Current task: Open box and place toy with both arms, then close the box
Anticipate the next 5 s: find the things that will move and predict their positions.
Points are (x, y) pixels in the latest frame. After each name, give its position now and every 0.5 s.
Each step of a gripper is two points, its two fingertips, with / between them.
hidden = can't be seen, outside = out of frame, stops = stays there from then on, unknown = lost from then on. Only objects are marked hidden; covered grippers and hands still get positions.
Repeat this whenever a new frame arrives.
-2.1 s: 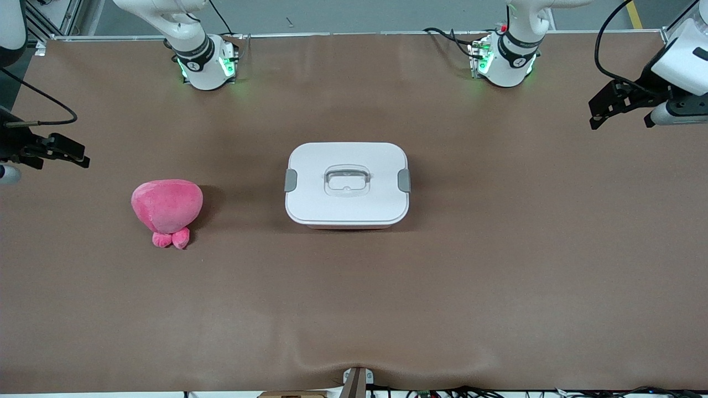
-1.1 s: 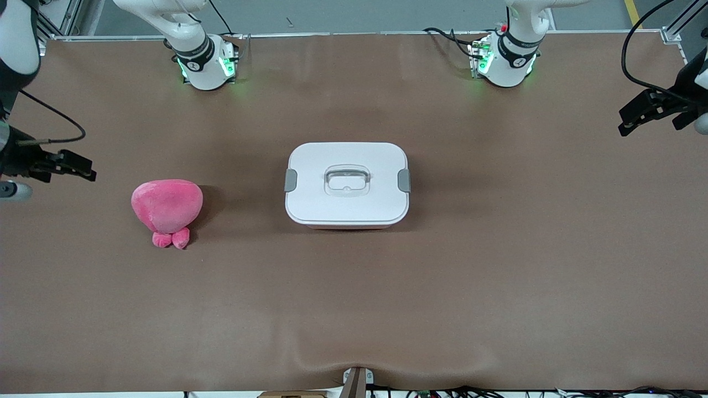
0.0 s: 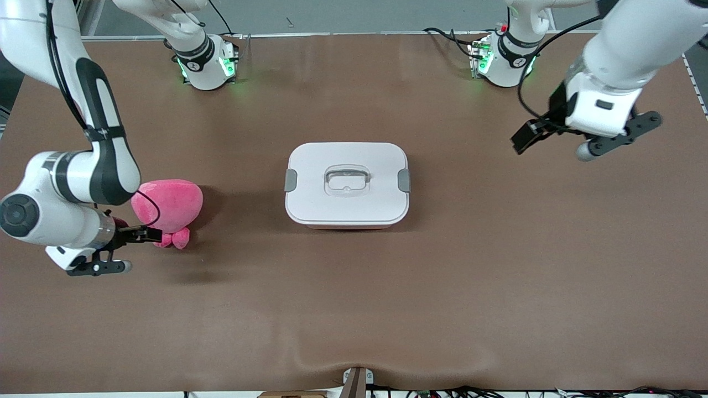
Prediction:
pink plush toy: (167, 210) (167, 210) (167, 210) (167, 210) (167, 210) (167, 209) (166, 208) (163, 206) (160, 205) (157, 197) (154, 188)
robot's left gripper: (519, 150)/(556, 133) (459, 167)/(484, 140) (415, 178)/(427, 145) (381, 187)/(383, 155) (361, 188)/(358, 159) (347, 186)/(347, 158) (345, 189)/(347, 164) (345, 189)/(347, 166) (345, 187)/(347, 170) (346, 181)/(346, 179) (346, 180)/(346, 178)
robot's right gripper: (125, 241)/(158, 239) (144, 254)/(175, 249) (155, 250)/(182, 244) (169, 247)/(186, 244) (171, 246)/(185, 243) (176, 244)/(178, 244) (175, 245)/(176, 245) (161, 235)/(162, 234) (156, 226)/(158, 225) (152, 218)/(153, 217) (142, 212)/(144, 211)

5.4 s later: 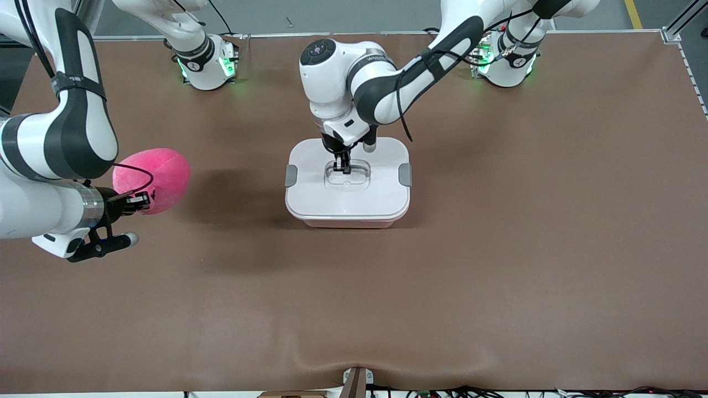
pink plush toy: (152, 181) (171, 181) (170, 187) (217, 186) (263, 184) (281, 179) (299, 174) (314, 177) (320, 185) (361, 191) (361, 191)
white box lid with handle: (348, 179) (354, 169) (379, 173) (454, 183) (527, 192) (552, 191) (575, 191) (569, 205) (572, 224) (569, 228) (563, 218)
robot's left gripper: (346, 172)/(347, 170) (352, 163)/(352, 161) (377, 167)/(378, 165) (448, 180)/(449, 177) (527, 192)/(528, 189) (560, 189)/(563, 187) (572, 191)/(575, 189) (567, 205)/(570, 203) (575, 227)/(577, 226) (573, 230)/(575, 228) (572, 221)/(574, 219)
robot's right gripper: (144, 205)/(146, 204) (169, 201)/(171, 200) (177, 201)/(179, 200) (219, 189)/(220, 187) (280, 164)/(281, 162) (316, 155)/(316, 153) (327, 154)/(327, 152) (340, 159)/(340, 157) (336, 171)/(338, 164) (326, 185)/(334, 154) (264, 190)/(278, 156)

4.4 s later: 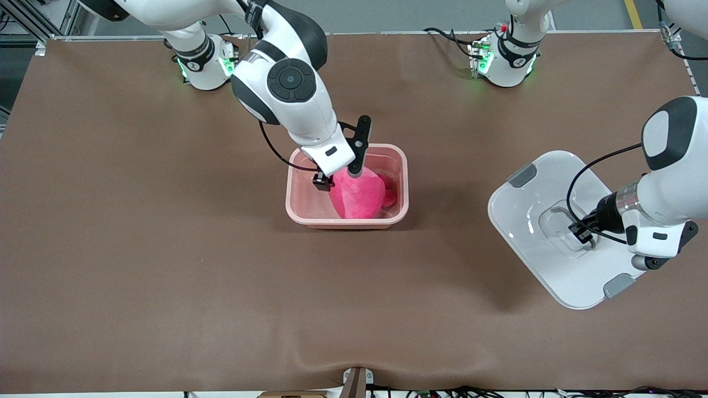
white box lid with handle: (569, 230) (568, 220) (537, 206) (481, 179) (432, 177) (392, 182) (367, 187) (355, 189) (350, 188) stops
robot's left gripper: (573, 230)/(575, 229) (575, 222)/(577, 221) (540, 205)/(542, 203) (485, 179)/(486, 176) (432, 172)/(433, 169) (394, 179)/(394, 177) (371, 186)/(371, 183) (355, 185)/(355, 183) (350, 183)/(350, 181) stops
robot's right gripper: (331, 183)/(337, 156) (276, 186)/(290, 152) (228, 197)/(249, 165) (172, 214)/(206, 186) (87, 222)/(133, 202) (14, 181)/(64, 174) (24, 161)/(71, 157) (23, 164)/(71, 161) (22, 166)/(69, 162) (21, 162)/(68, 159) (26, 157)/(71, 155)

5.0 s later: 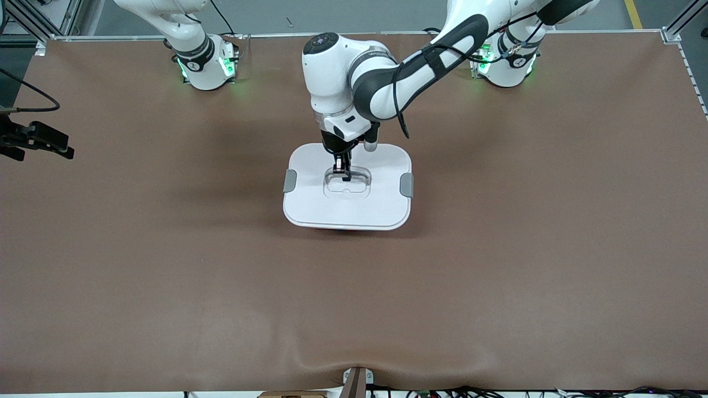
robot's left gripper: (346, 180)/(346, 178) (345, 178)/(346, 176) (346, 176)/(347, 174) (347, 175)/(348, 173) (361, 182)/(364, 167) (398, 180)/(401, 147) (502, 185)/(522, 150) (577, 165)/(619, 149) (609, 151)/(660, 147) (601, 128)/(653, 125) (589, 120)/(638, 119)
robot's right gripper: (26, 156)/(71, 155) (30, 158)/(73, 154) (32, 158)/(75, 154) (35, 158)/(78, 154) (38, 159)/(81, 154) (41, 160)/(84, 155) (42, 159)/(84, 157) stops

